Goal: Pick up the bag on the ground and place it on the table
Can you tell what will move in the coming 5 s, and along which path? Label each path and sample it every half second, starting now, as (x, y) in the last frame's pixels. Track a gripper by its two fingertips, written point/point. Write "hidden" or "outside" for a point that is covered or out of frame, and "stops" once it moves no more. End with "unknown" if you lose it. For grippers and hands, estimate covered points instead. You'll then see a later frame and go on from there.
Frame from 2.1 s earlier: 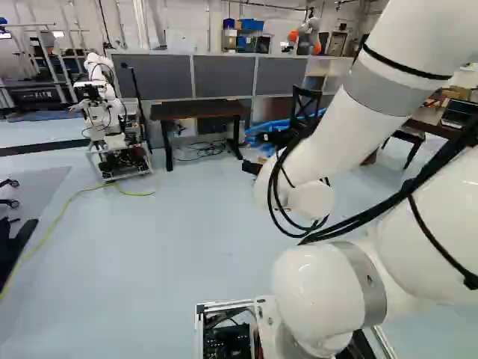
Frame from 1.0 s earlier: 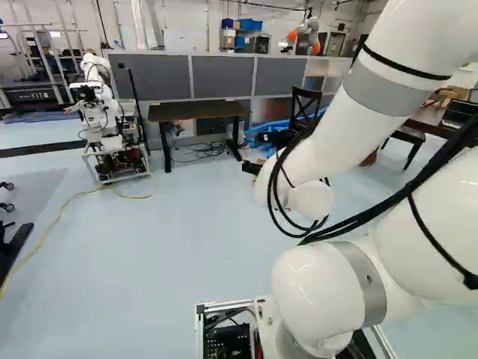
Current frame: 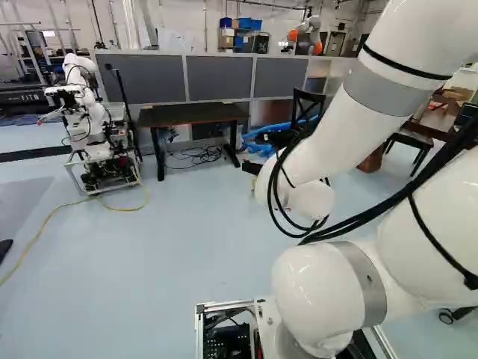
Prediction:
yellow-green burlap tote bag: (270, 184) (264, 191) (252, 198) (241, 207) (239, 220) (236, 232) (237, 245) (238, 250) stops
robot's right gripper: (248, 162)/(280, 161) (248, 162)/(280, 161) (248, 162)/(280, 161) (248, 162)/(280, 161) (248, 162)/(280, 161) (248, 162)/(280, 161) (248, 162)/(280, 161) (246, 158)/(277, 157) (244, 162)/(273, 161) (242, 170)/(269, 169) (239, 178)/(265, 177)

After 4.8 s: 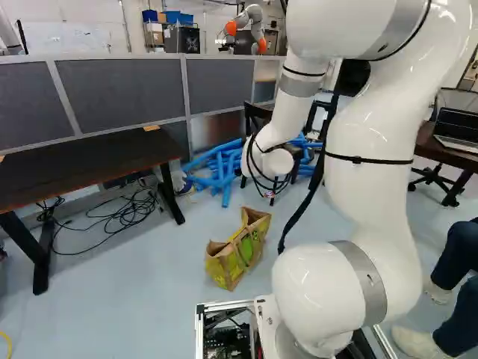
robot's right gripper: (240, 175)/(267, 173) (238, 183)/(263, 181) (236, 190)/(261, 188) (234, 196)/(258, 195) (232, 201)/(255, 200) (229, 206)/(252, 206) (228, 211)/(250, 213) (228, 216)/(250, 221) (229, 218)/(249, 228) (229, 222)/(248, 234) (229, 230)/(248, 242)

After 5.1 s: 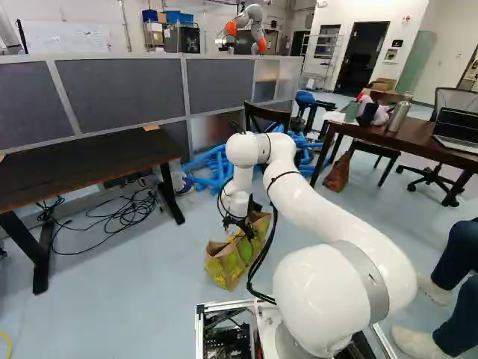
yellow-green burlap tote bag: (238, 250) (238, 250) (238, 251) (238, 251) (238, 249) (238, 245) (238, 240) (238, 236) (237, 233) (236, 230) (235, 227)
robot's right gripper: (229, 231)/(248, 243) (229, 235)/(247, 247) (231, 240)/(245, 249) (237, 245)/(238, 245) (237, 243)/(238, 243) (238, 239)/(238, 239) (238, 235)/(238, 235) (237, 231)/(238, 231) (238, 227)/(238, 227) (236, 223)/(237, 223) (235, 219)/(235, 219)

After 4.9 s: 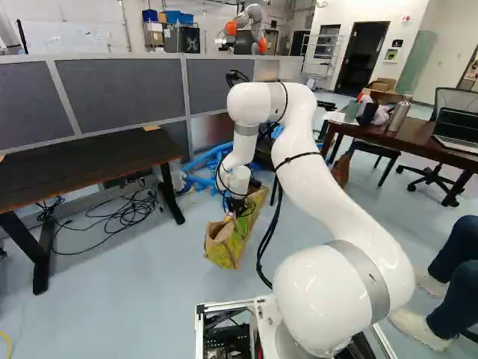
yellow-green burlap tote bag: (235, 227) (235, 225) (234, 230) (235, 238) (235, 237) (235, 232) (235, 228) (235, 224) (235, 219) (235, 213) (235, 204)
robot's right gripper: (235, 220)/(236, 220) (233, 216)/(234, 216) (235, 222)/(236, 223) (237, 229)/(237, 230) (237, 227)/(238, 227) (237, 220)/(238, 220) (238, 215)/(239, 216) (238, 211)/(239, 211) (239, 206)/(240, 206) (239, 200)/(240, 200) (239, 191)/(240, 191)

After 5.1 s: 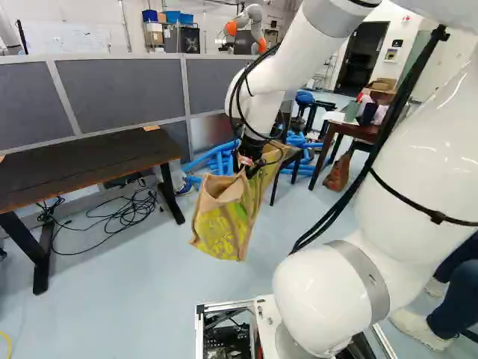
yellow-green burlap tote bag: (235, 203) (237, 198) (244, 191) (249, 184) (250, 180) (250, 178) stops
robot's right gripper: (239, 189)/(240, 190) (240, 184)/(242, 184) (247, 178)/(248, 178) (252, 170)/(254, 170) (256, 165)/(257, 165) stops

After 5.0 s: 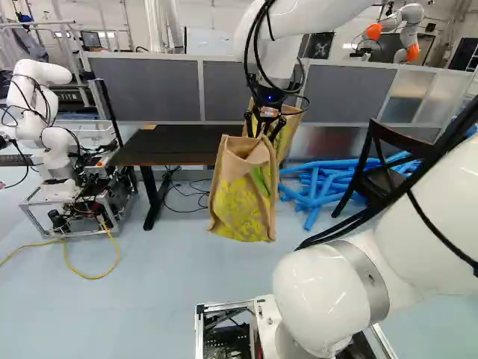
yellow-green burlap tote bag: (250, 175) (250, 175) (250, 175) (250, 175) (250, 175) (250, 175) (250, 174) (249, 169) (248, 161) (247, 155) (246, 153)
robot's right gripper: (256, 161)/(257, 162) (256, 161)/(257, 162) (256, 161)/(257, 162) (256, 161)/(257, 162) (256, 161)/(257, 162) (256, 161)/(257, 162) (256, 161)/(257, 162) (255, 159)/(256, 159) (253, 152)/(255, 152) (252, 146)/(253, 146) (249, 147)/(250, 147)

